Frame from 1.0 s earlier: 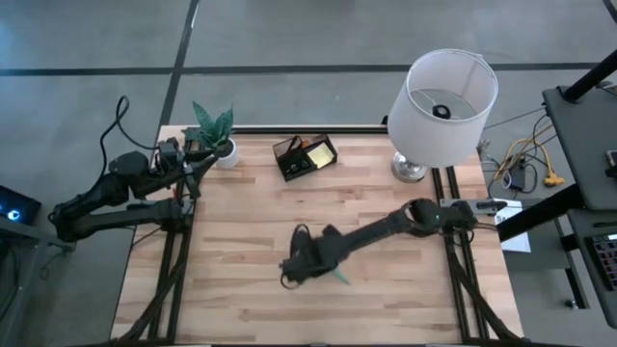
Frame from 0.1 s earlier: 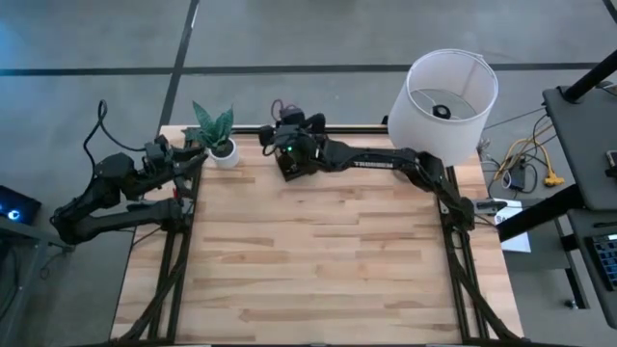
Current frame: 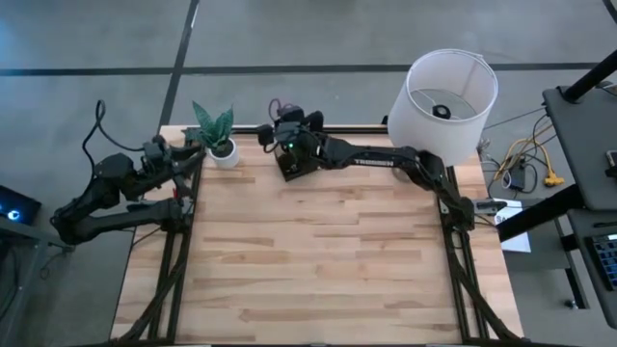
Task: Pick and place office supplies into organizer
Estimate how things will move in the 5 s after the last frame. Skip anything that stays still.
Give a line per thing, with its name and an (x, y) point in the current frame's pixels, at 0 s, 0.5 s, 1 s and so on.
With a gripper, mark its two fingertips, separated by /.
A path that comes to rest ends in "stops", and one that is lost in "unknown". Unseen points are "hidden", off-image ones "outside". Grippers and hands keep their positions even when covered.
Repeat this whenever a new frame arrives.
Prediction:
purple-handled scissors: (284, 120) (282, 122) (283, 132) (289, 136) stops
robot's left gripper: (203, 149)/(206, 154) (204, 149)/(207, 154) (204, 150)/(208, 155) (204, 150)/(207, 155) (204, 150)/(207, 155) (205, 150)/(208, 155) (206, 147)/(209, 151) (206, 148)/(209, 151) (212, 170)/(212, 176) (212, 186)/(210, 193) (225, 188)/(222, 195)
robot's right gripper: (281, 110)/(284, 109) (277, 112)/(280, 111) (280, 120)/(286, 119) (279, 134)/(288, 131) (261, 132)/(270, 128) (247, 157)/(255, 154) (264, 186)/(269, 179) (268, 224)/(270, 216) (320, 231)/(320, 222) (359, 218)/(358, 210) (379, 212)/(377, 206)

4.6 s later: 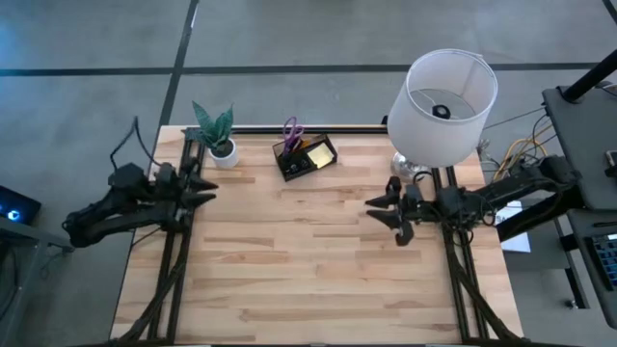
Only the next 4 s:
robot's left gripper: (214, 188)/(211, 195) (231, 190)/(228, 196) (240, 187)/(239, 192) (238, 192)/(235, 197) (238, 206)/(235, 211) stops
robot's right gripper: (365, 213)/(364, 206) (379, 213)/(378, 206) (377, 206)/(376, 200) (376, 201)/(376, 195) (376, 199)/(376, 194) (383, 194)/(382, 189) (391, 210)/(389, 203) stops

